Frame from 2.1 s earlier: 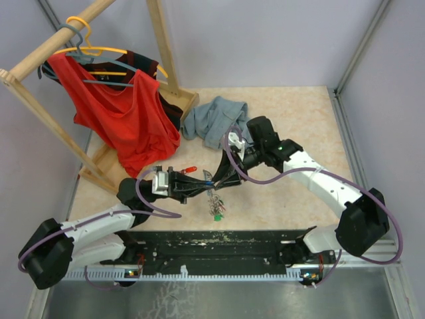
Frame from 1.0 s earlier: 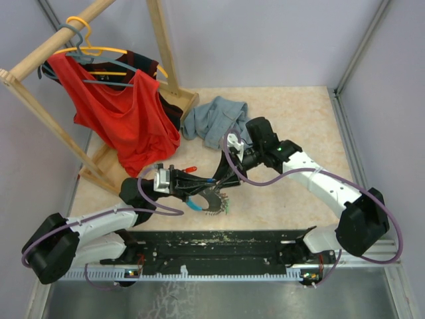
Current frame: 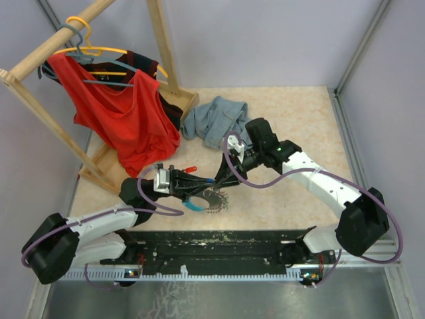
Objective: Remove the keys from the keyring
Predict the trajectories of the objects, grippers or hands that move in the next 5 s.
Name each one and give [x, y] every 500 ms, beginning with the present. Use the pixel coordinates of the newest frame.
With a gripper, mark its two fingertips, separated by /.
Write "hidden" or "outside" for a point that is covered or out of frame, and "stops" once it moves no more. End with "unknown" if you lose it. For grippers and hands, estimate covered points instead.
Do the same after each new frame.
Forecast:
key with blue tag: [211, 180] [211, 179] [207, 181] [204, 183] [206, 179] [209, 178] [210, 179] [210, 178] [207, 179] [203, 183] [201, 184]
robot's left gripper: [216, 182]/[216, 182] [216, 181]/[216, 181] [212, 183]/[212, 183] [208, 186]/[208, 186] [210, 179]/[210, 179] [214, 180]/[214, 180] [214, 180]/[214, 180] [214, 179]/[214, 179] [213, 180]/[213, 180] [207, 185]/[207, 185] [204, 187]/[204, 187]

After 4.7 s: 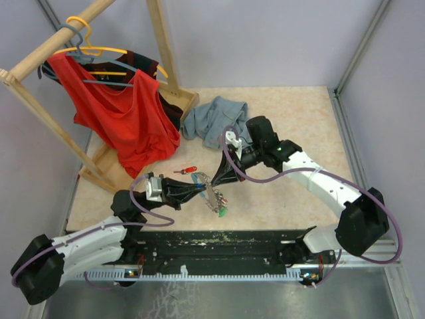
key with blue tag: [201, 185] [201, 182] [206, 177] [208, 177] [210, 177] [210, 177] [210, 176] [210, 174] [209, 171] stops
robot's left gripper: [205, 187]/[205, 187] [206, 183]/[206, 183] [211, 178]/[211, 178] [214, 179]/[214, 179] [214, 179]/[214, 179] [214, 179]/[214, 179] [214, 178]/[214, 178] [214, 175]/[214, 175] [213, 172]/[213, 172] stops
robot's right gripper: [211, 184]/[211, 183] [211, 184]/[211, 184] [212, 186]/[211, 184] [212, 187]/[211, 183] [212, 185]/[210, 181] [212, 186]/[210, 181] [212, 187]/[210, 182] [210, 182]/[209, 177] stops

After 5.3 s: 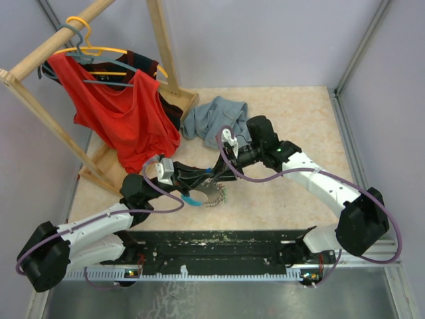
key with blue tag: [210, 170] [210, 170] [210, 171] [210, 171] [209, 170] [209, 170] [209, 170] [205, 175] [202, 179] [203, 176] [205, 173]
robot's left gripper: [214, 171]/[214, 171] [214, 171]/[214, 171] [214, 172]/[214, 172] [214, 172]/[214, 172] [213, 171]/[213, 171] [214, 171]/[214, 171] [213, 170]/[213, 170] [209, 177]/[209, 177] [207, 183]/[207, 183] [207, 177]/[207, 177] [209, 175]/[209, 175]

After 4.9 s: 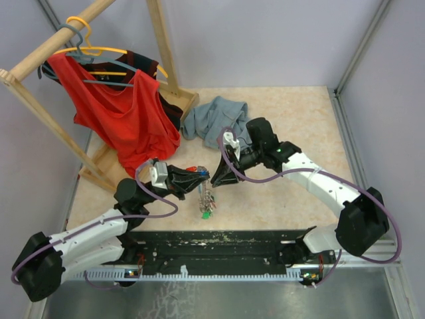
metal keyring with blue handle: [205, 191] [206, 195] [208, 197] [209, 197] [209, 200] [207, 196] [208, 197] [209, 197] [209, 198] stops
key with blue tag: [205, 173] [206, 173] [209, 176] [211, 178] [211, 179] [210, 179] [210, 179] [210, 180] [210, 180] [210, 181] [207, 184]
robot's left gripper: [209, 175]/[209, 175] [210, 175]/[210, 175] [213, 178]/[213, 178] [216, 181]/[216, 181] [216, 181]/[216, 181] [215, 181]/[215, 181] [215, 182]/[215, 182] [215, 182]/[215, 182] [215, 183]/[215, 183] [215, 184]/[215, 184] [212, 186]/[212, 186]
robot's right gripper: [212, 185]/[211, 182] [212, 187]/[211, 183] [214, 181]/[212, 176] [212, 187]/[209, 180] [211, 193]/[208, 188] stops

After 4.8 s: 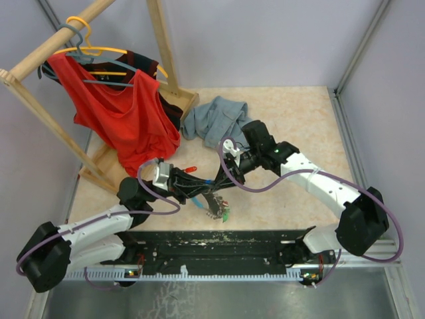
metal keyring with blue handle: [210, 201] [209, 200] [208, 198] [207, 196] [207, 194] [207, 193] [206, 192] [206, 190] [206, 195] stops
robot's left gripper: [214, 185]/[214, 185] [209, 189]/[209, 189] [207, 190]/[207, 190] [205, 186]/[205, 186] [210, 180]/[210, 180] stops

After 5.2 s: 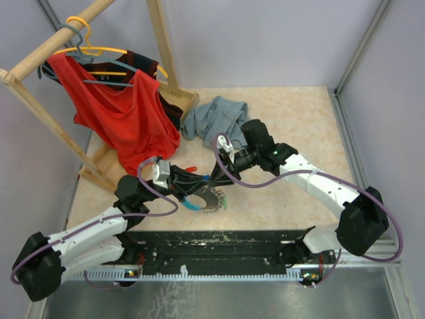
metal keyring with blue handle: [204, 198] [204, 202] [203, 203] [208, 199] [210, 195] [207, 191] [209, 190] [206, 192] [204, 198] [207, 199] [207, 195]

